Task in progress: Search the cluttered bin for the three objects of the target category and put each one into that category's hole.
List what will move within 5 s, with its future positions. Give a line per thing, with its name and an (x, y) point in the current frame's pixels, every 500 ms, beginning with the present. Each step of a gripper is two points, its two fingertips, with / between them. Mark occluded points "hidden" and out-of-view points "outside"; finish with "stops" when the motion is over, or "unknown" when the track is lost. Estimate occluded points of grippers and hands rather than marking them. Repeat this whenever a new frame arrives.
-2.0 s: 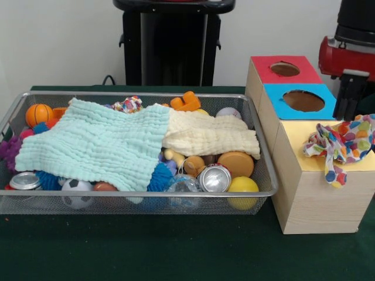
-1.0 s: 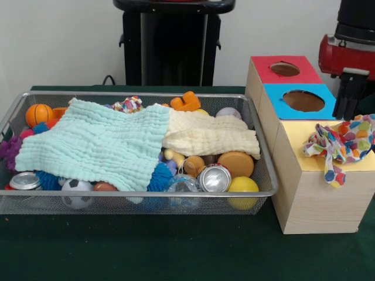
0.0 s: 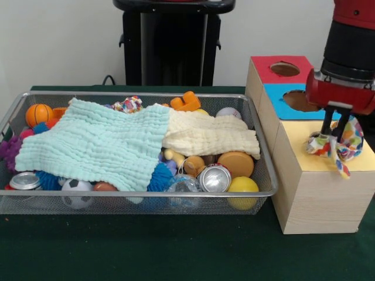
colorful polka-dot cloth: (337, 145) (333, 146) (329, 145) (332, 143) stops
gripper: (323, 146)/(323, 146) (314, 166)/(314, 166) (307, 169)/(307, 169) (327, 139)/(327, 139) (345, 118)/(345, 118) (340, 127)/(340, 127) (335, 141)/(335, 141) (332, 164)/(332, 164) (332, 165)/(332, 165) (329, 152)/(329, 152) (330, 146)/(330, 146)

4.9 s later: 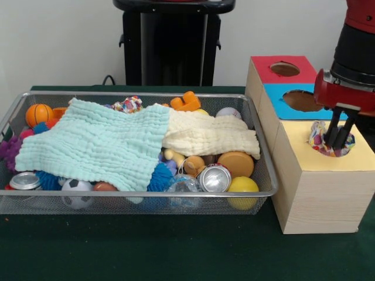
gripper: (329, 146)/(329, 146) (328, 154)/(328, 154) (324, 171)/(324, 171) (324, 161)/(324, 161) (347, 127)/(347, 127) (369, 91)/(369, 91) (346, 79)/(346, 79) (282, 80)/(282, 80) (236, 86)/(236, 86) (230, 97)/(215, 93) (238, 97)/(212, 91)

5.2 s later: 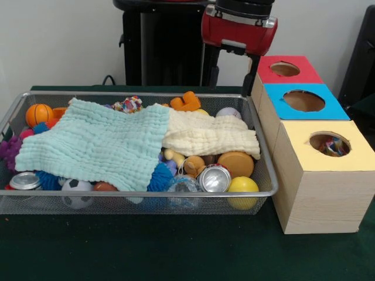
gripper: (237, 94)/(211, 89) (222, 91)/(199, 85) (205, 94)/(183, 88) (194, 92)/(173, 87) (177, 93)/(157, 87) (164, 94)/(143, 89) (158, 95)/(137, 90) (156, 96)/(136, 92) (143, 100)/(123, 96) (136, 103)/(117, 99) (142, 112)/(123, 108)

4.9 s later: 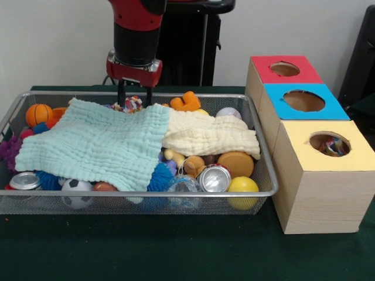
colorful polka-dot cloth: (127, 109) (128, 109) (128, 109) (128, 109) (127, 109) (125, 109) (123, 111) (124, 111) (130, 108) (139, 101) (158, 85)
gripper: (141, 111)/(122, 107) (147, 115)/(128, 112) (147, 115)/(129, 111) (143, 111)/(124, 107) (136, 107)/(117, 102) (133, 106)/(115, 101) (123, 107)/(123, 107) (125, 109)/(125, 109) (137, 103)/(137, 103) (148, 91)/(148, 91) (170, 70)/(170, 70)

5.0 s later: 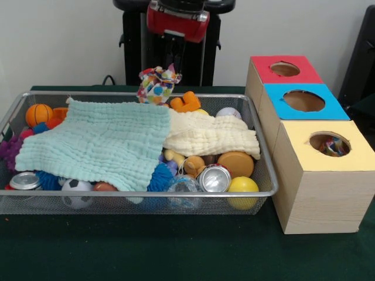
colorful polka-dot cloth: (158, 85) (194, 71) (236, 69) (273, 71) (308, 85) (326, 110) (332, 133) (332, 136) (328, 142) (327, 146) (328, 146)
gripper: (169, 70)/(169, 70) (206, 49)/(206, 49) (243, 44)/(243, 44) (283, 47)/(283, 47) (314, 58)/(314, 58) (333, 83)/(333, 83) (337, 109)/(337, 109) (337, 116)/(337, 116) (328, 128)/(328, 128) (323, 144)/(323, 144) (327, 144)/(327, 144)

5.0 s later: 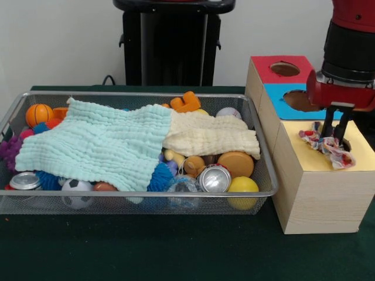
gripper: (326, 145)/(326, 145) (330, 141)/(330, 141) (343, 136)/(323, 134) (344, 132)/(319, 129) (348, 118)/(325, 116) (339, 113)/(339, 113) (328, 113)/(328, 113) (319, 120)/(319, 120) (309, 131)/(309, 131) (306, 134)/(306, 134) (315, 133)/(315, 133)

